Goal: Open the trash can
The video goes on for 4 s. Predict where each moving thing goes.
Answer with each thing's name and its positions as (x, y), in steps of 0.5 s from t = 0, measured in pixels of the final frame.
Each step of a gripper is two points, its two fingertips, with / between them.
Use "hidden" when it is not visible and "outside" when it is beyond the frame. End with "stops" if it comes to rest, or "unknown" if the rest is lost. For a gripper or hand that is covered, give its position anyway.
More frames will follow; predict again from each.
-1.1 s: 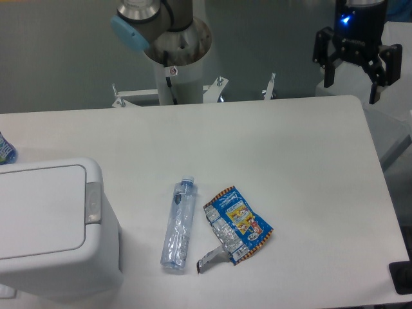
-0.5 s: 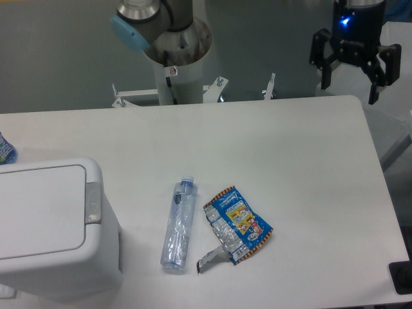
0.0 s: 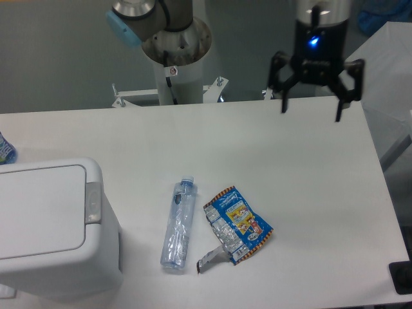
gripper: (332, 134)/(283, 126) (262, 173)/(210, 172) (194, 190)/(142, 190) (167, 208)/(115, 210) (152, 214)/(100, 216) (147, 217)/(96, 218) (146, 218)/(95, 219) (146, 219)/(96, 221) (152, 222)/(97, 223)

